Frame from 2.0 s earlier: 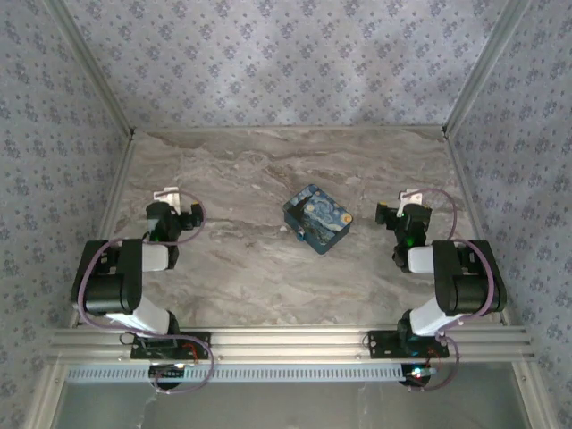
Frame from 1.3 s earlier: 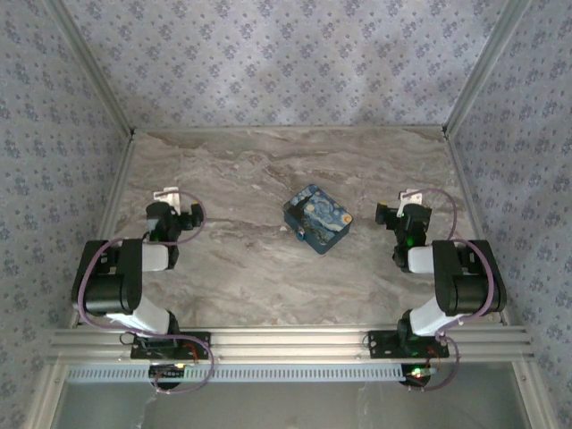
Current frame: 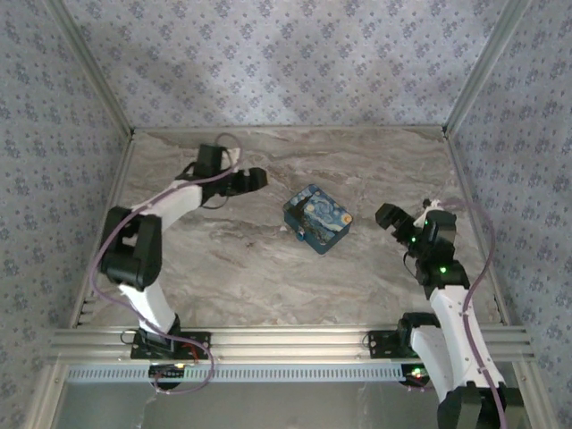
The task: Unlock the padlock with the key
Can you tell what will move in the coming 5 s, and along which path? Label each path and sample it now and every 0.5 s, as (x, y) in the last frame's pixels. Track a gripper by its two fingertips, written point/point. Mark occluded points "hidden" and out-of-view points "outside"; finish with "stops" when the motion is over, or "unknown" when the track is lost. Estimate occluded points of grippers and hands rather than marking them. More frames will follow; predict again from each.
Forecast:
small metal keys on a ring: (249, 246) (249, 246) (249, 246) (249, 246) (249, 246) (249, 246) (249, 246) hidden hidden hidden (269, 218)
robot's left gripper: (249, 185)/(267, 179) (289, 201)/(304, 198) (291, 226)/(306, 224) (284, 226)/(300, 223) (276, 221)/(294, 217) (249, 225)/(266, 220) (239, 248)/(252, 244) (245, 244)/(252, 242) (250, 241)/(250, 241) (252, 227)/(252, 227) (265, 215)/(265, 215)
robot's right gripper: (382, 208)/(403, 224) (358, 235)/(378, 249) (342, 223)/(359, 234) (327, 209)/(344, 217) (319, 202)/(337, 211) (329, 201)/(349, 208) (326, 216)/(349, 220) (333, 223)/(355, 228) (336, 226)/(358, 231) (331, 222)/(351, 226) (302, 223)/(311, 223)

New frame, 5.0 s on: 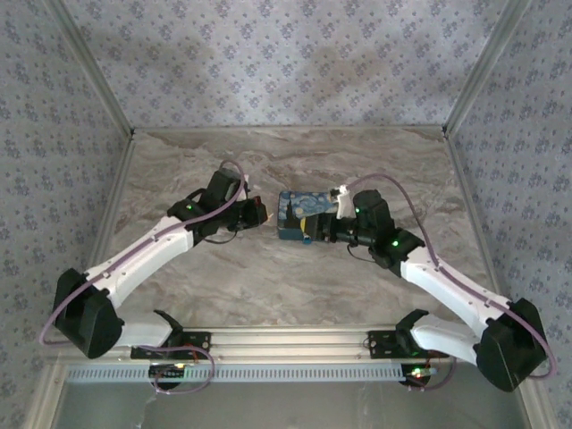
small metal keys on a ring: (269, 218) (278, 214) (281, 213) (283, 213) (285, 213) (292, 214) (302, 216) (303, 217) (304, 219) stops
robot's left gripper: (265, 215)/(265, 215) (279, 213)/(279, 213) (281, 210)/(281, 210) (284, 208)/(284, 208) (286, 208)/(286, 208) (291, 210)/(291, 210) (301, 213)/(301, 213) (302, 216)/(302, 216) (303, 217)/(303, 217) (306, 219)/(306, 219) (307, 221)/(307, 221)
robot's right gripper: (302, 223)/(310, 223) (286, 223)/(294, 223) (281, 218)/(288, 218) (282, 216)/(285, 216) (283, 216)/(289, 215) (288, 219)/(296, 216) (291, 224)/(299, 217) (297, 228)/(305, 221) (301, 227)/(302, 226) stops

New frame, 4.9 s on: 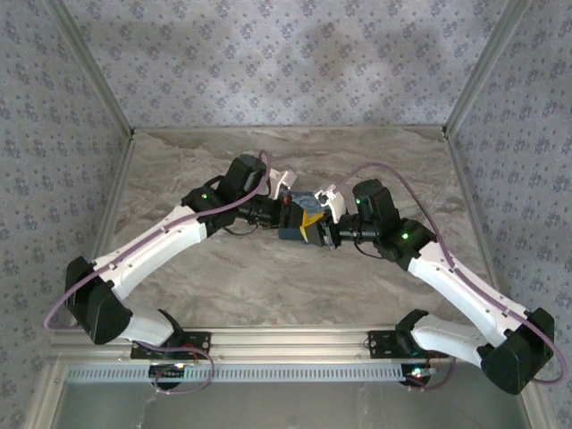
small metal keys on a ring: (308, 221) (309, 221) (309, 220) (300, 221) (303, 221) (305, 221) (307, 220) (305, 219) (303, 219) (306, 237) (309, 249)
robot's left gripper: (307, 221)/(307, 221) (307, 222)/(307, 222) (297, 217)/(310, 216) (289, 218)/(296, 219) (299, 213)/(303, 215) (302, 214)/(305, 216) (300, 213)/(304, 215) (301, 213)/(302, 214) (301, 214)/(301, 214) (301, 230)/(301, 230) (306, 248)/(306, 248)
robot's right gripper: (301, 230)/(305, 225) (304, 230)/(305, 228) (306, 225)/(306, 224) (311, 208)/(311, 207) (308, 204)/(308, 204) (306, 207)/(306, 206) (305, 208)/(306, 208) (305, 209)/(305, 209) (306, 211)/(309, 208) (320, 220)/(326, 217) (310, 234)/(315, 230)

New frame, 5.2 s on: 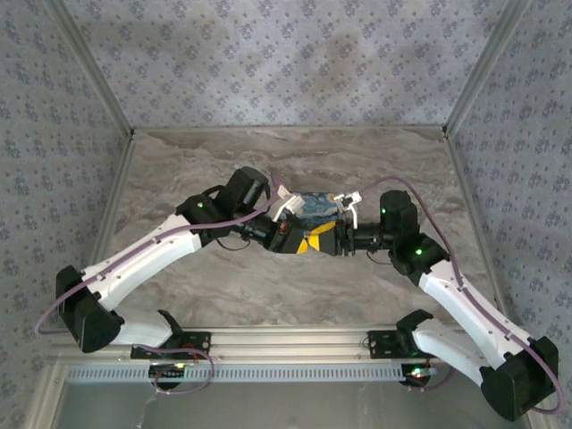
small metal keys on a ring: (309, 249) (310, 250) (308, 246) (304, 227) (303, 223) (301, 218) (301, 215) (302, 215) (303, 215) (307, 219) (307, 219)
robot's left gripper: (306, 248)/(306, 248) (305, 248)/(305, 248) (304, 246)/(304, 247) (286, 222)/(296, 225) (295, 212)/(300, 214) (297, 211)/(298, 211) (297, 210)/(298, 210) (298, 210)/(298, 210) (297, 210)/(300, 211) (301, 214)/(303, 216) (299, 214)/(304, 216)
robot's right gripper: (309, 239)/(312, 235) (310, 247)/(312, 245) (312, 246)/(312, 246) (312, 226)/(312, 226) (303, 220)/(303, 220) (303, 215)/(304, 215) (304, 215)/(304, 215) (304, 214)/(304, 214) (305, 213)/(305, 213) stops

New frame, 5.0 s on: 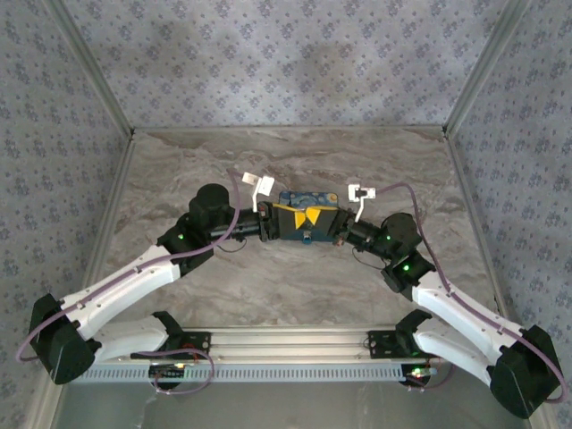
small metal keys on a ring: (307, 219) (306, 219) (305, 219) (309, 225) (308, 231) (306, 235) (306, 235) (306, 235) (297, 245) hidden hidden
robot's left gripper: (299, 214)/(304, 216) (300, 214)/(303, 215) (301, 214)/(301, 214) (302, 223)/(302, 223) (303, 232)/(303, 232) (303, 232)/(303, 232) (302, 233)/(302, 233) (290, 220)/(299, 224) (273, 240)/(288, 240) (282, 246)/(300, 243) (285, 227)/(302, 223)
robot's right gripper: (308, 211)/(308, 210) (306, 212)/(306, 212) (306, 214)/(306, 213) (320, 219)/(323, 216) (307, 231)/(309, 227) (308, 235)/(309, 231) (308, 235)/(308, 235) (310, 235)/(310, 235) (336, 209)/(336, 209) (349, 202)/(349, 202) (349, 188)/(350, 188)

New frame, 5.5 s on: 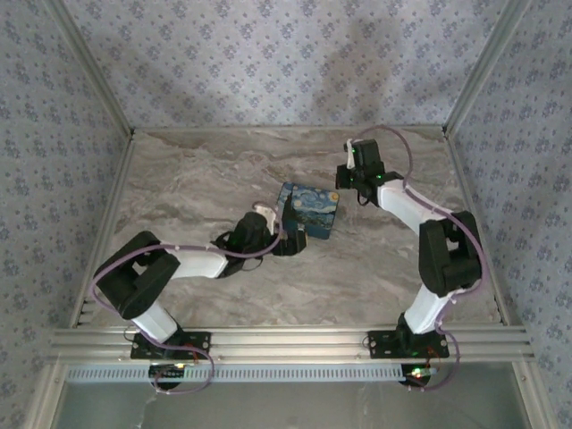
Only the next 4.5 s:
small blue padlock: (300, 233) (302, 233) (307, 232) (314, 231) (308, 231) (306, 230) (309, 230) (315, 231) stops
robot's left gripper: (282, 235)/(305, 236) (292, 234)/(315, 242) (309, 232)/(328, 242) (315, 233)/(331, 241) (306, 231)/(326, 241) (296, 232)/(318, 242) (304, 229)/(325, 239) (311, 230)/(328, 239) (315, 231)/(328, 236) (317, 231)/(331, 236)
robot's right gripper: (342, 173)/(343, 173) (331, 176)/(332, 176) (323, 178)/(324, 178) (321, 177)/(322, 177) (320, 177)/(321, 177) (329, 179)/(330, 179) (330, 179)/(331, 179) (327, 177)/(328, 177) stops

